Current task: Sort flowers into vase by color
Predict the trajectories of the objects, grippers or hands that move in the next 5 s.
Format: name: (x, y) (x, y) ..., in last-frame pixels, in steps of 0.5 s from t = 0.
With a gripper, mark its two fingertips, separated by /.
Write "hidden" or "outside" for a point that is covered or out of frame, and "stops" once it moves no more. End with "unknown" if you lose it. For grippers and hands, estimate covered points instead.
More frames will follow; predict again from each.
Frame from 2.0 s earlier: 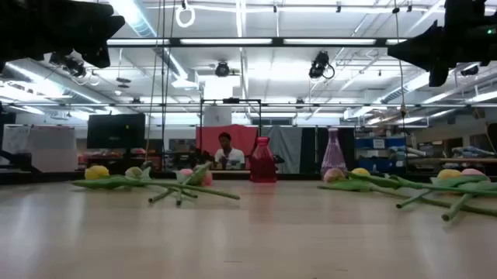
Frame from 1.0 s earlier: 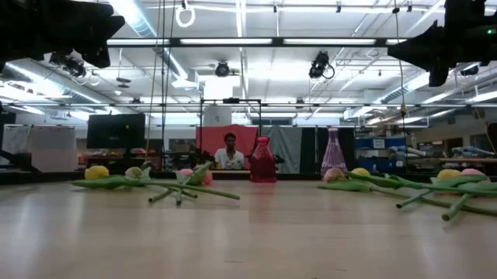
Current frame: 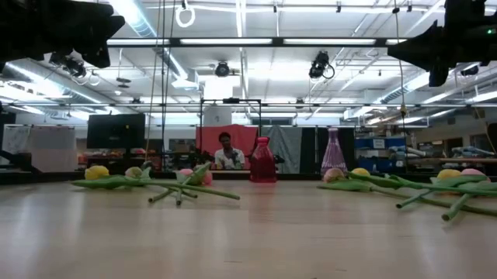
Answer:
peach-pink tulip: (186, 183) (186, 183) (186, 183) (186, 183) (186, 183) (186, 183) (186, 183) (186, 183) (186, 183) (187, 183) (198, 174)
robot's left gripper: (124, 21)/(113, 11) (124, 21)/(113, 11) (122, 7)/outside outside (195, 25)/(196, 13) (275, 69)/(283, 54) (305, 147)/(318, 135) (191, 147)/(203, 148) (187, 157)/(202, 158) (186, 171)/(202, 172) (188, 181)/(189, 181)
robot's right gripper: (388, 51)/(388, 53) (388, 51)/(388, 53) (389, 48)/(389, 50) (394, 28)/(394, 31) (388, 14)/(387, 17) (367, 18)/(367, 20) (365, 57)/(364, 59) (365, 42)/(364, 43) (359, 45)/(358, 47) (359, 38)/(358, 40) (357, 43)/(356, 45)

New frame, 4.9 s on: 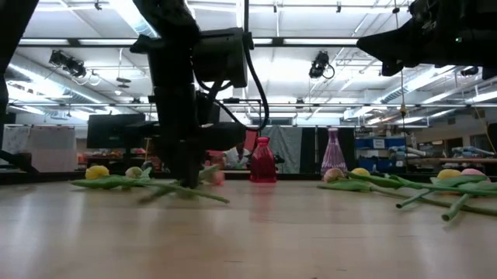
peach-pink tulip: (189, 183) (234, 139) (280, 96) (297, 79) (307, 69) (317, 59) (318, 61) (321, 62) (325, 73) (333, 93) (335, 113)
pink tulip: (179, 184) (157, 184) (135, 184) (130, 184) stops
peach tulip with pale leaves: (154, 181) (142, 180) (131, 180) stops
yellow tulip: (137, 183) (128, 184) (118, 185) stops
robot's left gripper: (186, 185)/(192, 186) (232, 130)/(233, 130) (291, 94)/(291, 94) (296, 60)/(297, 59) (304, 55)/(304, 54) (320, 57)/(320, 56) (323, 60)/(323, 59) (324, 62)/(324, 62) (331, 71)/(331, 70) (337, 91)/(338, 91) (341, 110)/(341, 109)
robot's right gripper: (358, 42)/(356, 44) (357, 49)/(355, 50) (363, 59)/(363, 61) (363, 56)/(364, 57) (350, 63)/(351, 65) stops

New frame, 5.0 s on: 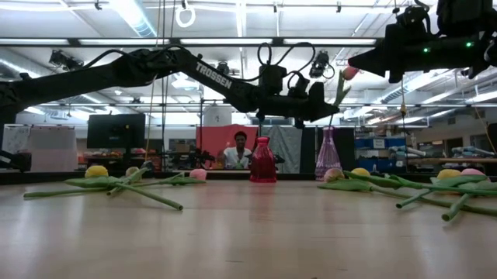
robot's left gripper: (341, 110)/(341, 109) (342, 113)/(344, 112) (332, 111)/(334, 105) (323, 99)/(326, 95) (323, 97)/(327, 96) (341, 111)/(343, 107) (340, 120)/(345, 114) (306, 158)/(317, 155) (207, 140)/(213, 143) (193, 170)/(200, 172) (186, 177)/(195, 180)
robot's right gripper: (348, 61)/(349, 62) (348, 61)/(349, 63) (348, 62)/(349, 64) (348, 63)/(349, 65) (350, 62)/(351, 63) (354, 65)/(355, 66) (362, 64)/(363, 65) (360, 61)/(359, 63) (351, 56)/(350, 57) (343, 56)/(342, 58) (345, 53)/(343, 54)

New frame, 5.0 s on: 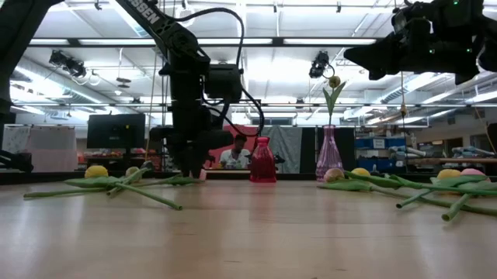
pink tulip: (130, 184) (124, 179) (221, 105) (273, 74) (277, 70) (274, 80) (271, 89) (267, 99) (276, 109) stops
peach tulip with pale leaves: (129, 180) (126, 179) (164, 174) (175, 174) stops
yellow tulip: (116, 185) (111, 184) (174, 183) (190, 187) (191, 187) (191, 187) (191, 187) (191, 187) (191, 187) (191, 187) (176, 187)
robot's left gripper: (186, 177)/(195, 180) (194, 177)/(194, 177) (266, 80)/(267, 79) (287, 50)/(288, 50) (286, 34)/(287, 33) (280, 27)/(281, 26) (276, 33)/(277, 33) (272, 61)/(275, 60) (244, 88)/(255, 86) (172, 156)/(188, 155) (167, 177)/(184, 175)

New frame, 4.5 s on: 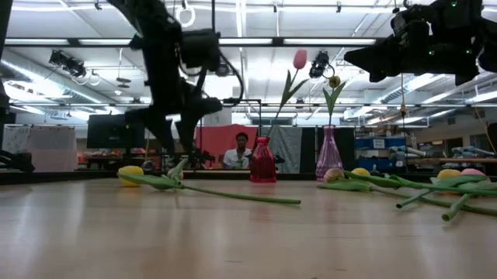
peach tulip with pale leaves: (175, 174) (176, 173) (177, 171) (203, 153) (266, 109) (316, 70) (331, 53) (329, 55) (333, 57) stops
yellow tulip: (191, 187) (176, 187) (161, 187) (152, 187) stops
robot's left gripper: (172, 156)/(188, 155) (167, 177)/(184, 175) (171, 189)/(187, 188) (232, 145)/(233, 145) (293, 86)/(294, 85) (333, 56)/(334, 55) (331, 47)/(332, 47) (332, 37)/(333, 36) (336, 44)/(337, 44) stops
robot's right gripper: (345, 55)/(344, 57) (345, 55)/(344, 57) (345, 55)/(344, 56) (345, 62)/(344, 64) (344, 73)/(344, 75) (349, 100)/(350, 101) (352, 94)/(353, 95) (355, 90)/(356, 91) stops

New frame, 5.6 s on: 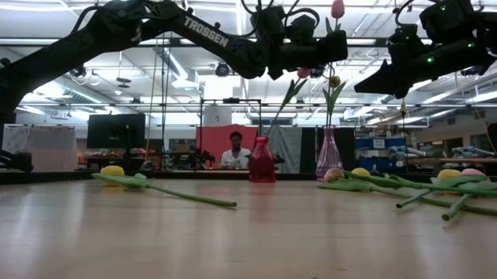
pink tulip: (280, 114) (275, 115) (274, 115) (271, 115) (274, 114) (275, 110) (272, 108) (268, 106) (250, 107) (246, 107) (243, 108)
peach tulip with pale leaves: (332, 62) (335, 67) (338, 72) (346, 84) (351, 91) stops
red glass vase: (262, 162) (253, 162) (252, 162) (250, 162) (253, 162) (257, 161) (257, 161) (257, 161) (228, 161) stops
robot's left gripper: (336, 50)/(337, 49) (339, 57)/(341, 56) (335, 58)/(343, 55) (335, 66)/(344, 65) (334, 55)/(344, 53) (332, 53)/(341, 52) (325, 44)/(335, 45) (317, 50)/(327, 49) (313, 58)/(319, 57) (300, 62)/(302, 62) (293, 55)/(294, 54)

